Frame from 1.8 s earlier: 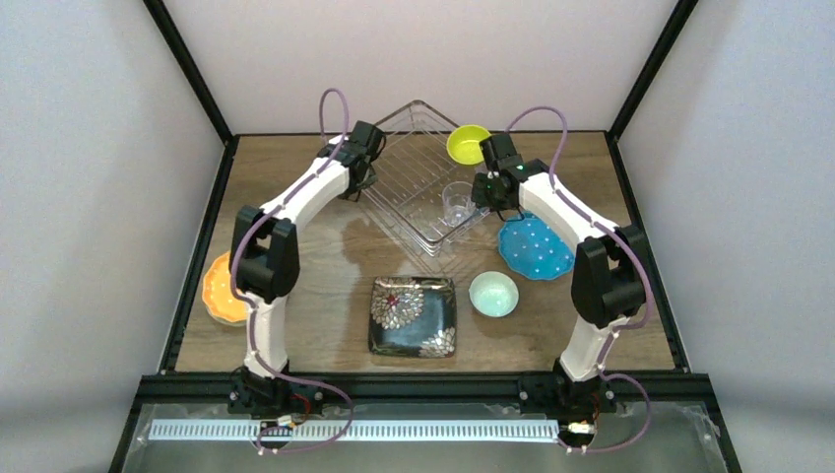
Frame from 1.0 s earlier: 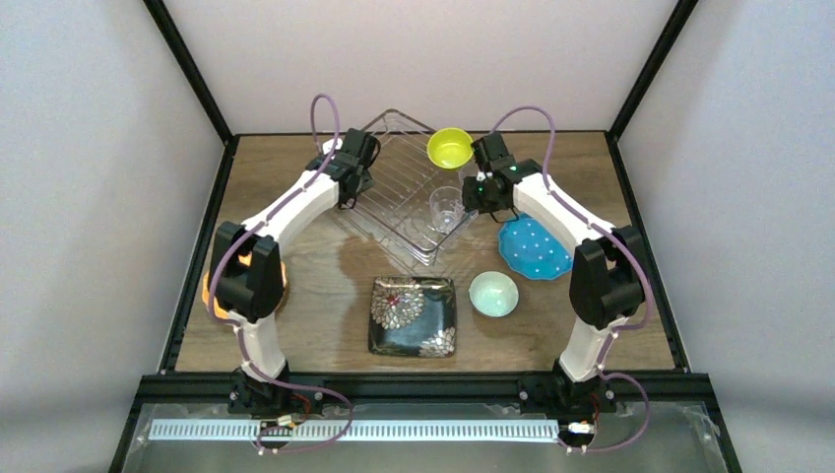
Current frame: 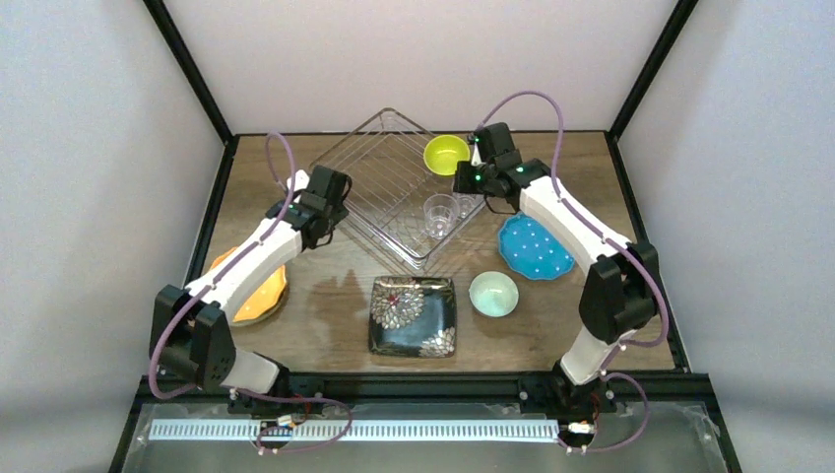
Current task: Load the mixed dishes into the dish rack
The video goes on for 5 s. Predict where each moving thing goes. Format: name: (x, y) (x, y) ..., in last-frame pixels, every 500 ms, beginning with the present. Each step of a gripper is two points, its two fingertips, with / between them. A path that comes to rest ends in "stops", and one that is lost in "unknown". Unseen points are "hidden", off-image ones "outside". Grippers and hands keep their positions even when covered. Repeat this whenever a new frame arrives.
wire dish rack: (403, 188) (403, 188) (403, 188) (405, 187) (409, 185) (412, 183) (417, 184) stops
lime green bowl: (446, 155) (446, 155) (446, 155) (449, 154) (452, 157) (453, 166) (457, 175) (461, 180) stops
clear glass cup: (441, 214) (441, 214) (441, 214) (439, 212) (432, 213) (422, 217) (416, 221) stops
clear glass cup: (468, 193) (468, 193) (468, 193) (468, 193) (464, 198) (456, 208) (452, 217) (451, 220) stops
left gripper: (339, 218)/(346, 210) (341, 217)/(348, 209) (338, 209)/(343, 204) (339, 200)/(344, 195) (344, 193)/(350, 188) (348, 191)/(353, 186) (354, 191)/(359, 186) (364, 187)/(370, 181) (376, 180)/(382, 174) (387, 174)/(393, 166) (411, 173)/(416, 164)
right gripper: (455, 191)/(455, 180) (488, 154)/(488, 144) (482, 160)/(482, 151) (483, 164)/(483, 157) (485, 172)/(485, 166) (481, 185)/(481, 178) (480, 198)/(480, 191) (484, 202)/(484, 195) (491, 201)/(491, 193) (498, 200)/(498, 191) (502, 196)/(502, 186)

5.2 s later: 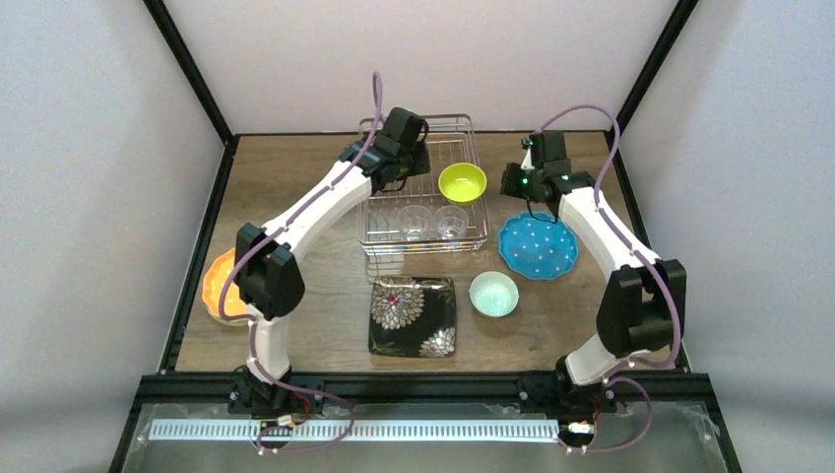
lime green bowl: (462, 183) (462, 183) (462, 183) (462, 183) (462, 183) (462, 183) (458, 180) (454, 176) (449, 175) stops
right gripper: (502, 193)/(502, 183) (493, 180)/(494, 171) (484, 180)/(485, 171) (483, 185)/(484, 176) (480, 188)/(481, 180) (479, 187)/(480, 180) (475, 185)/(477, 179) (471, 183)/(472, 177) (466, 183)/(467, 178) stops

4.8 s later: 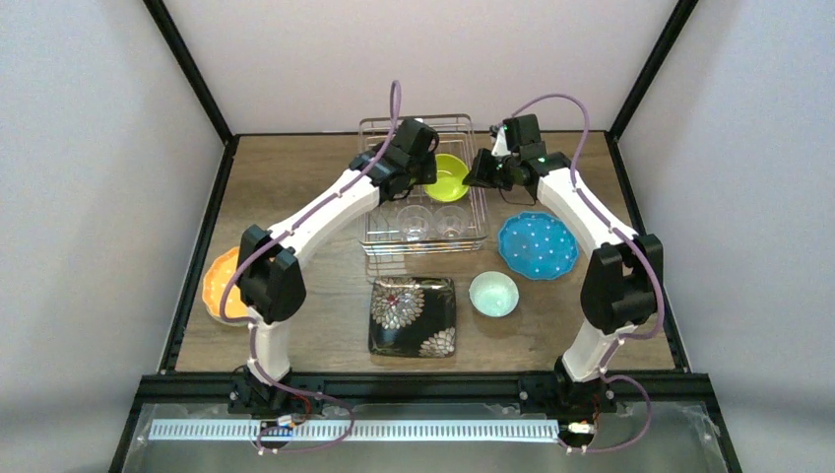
left gripper: (429, 180)/(432, 175) (427, 181)/(429, 175) (424, 181)/(427, 176) (421, 181)/(424, 176) (418, 182)/(421, 176) (416, 182)/(418, 176) (413, 182)/(416, 176) (410, 183)/(413, 177) (408, 183)/(410, 177) stops

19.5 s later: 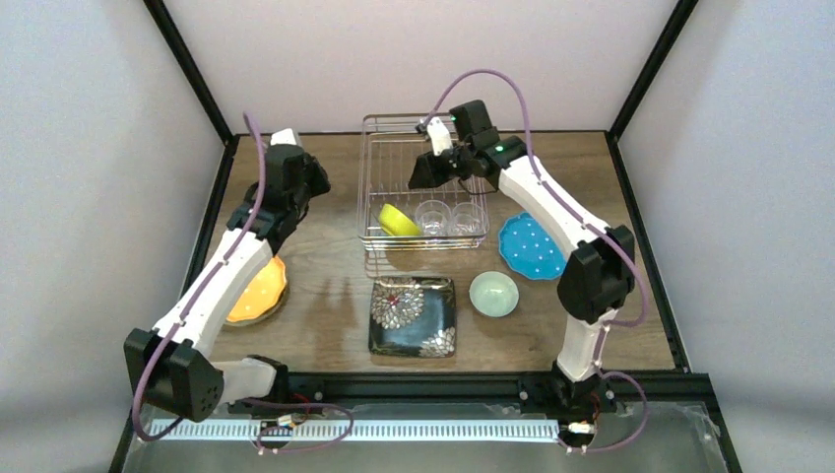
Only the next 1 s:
right gripper: (411, 188)/(408, 183) (402, 204)/(400, 199) (395, 217)/(393, 212)

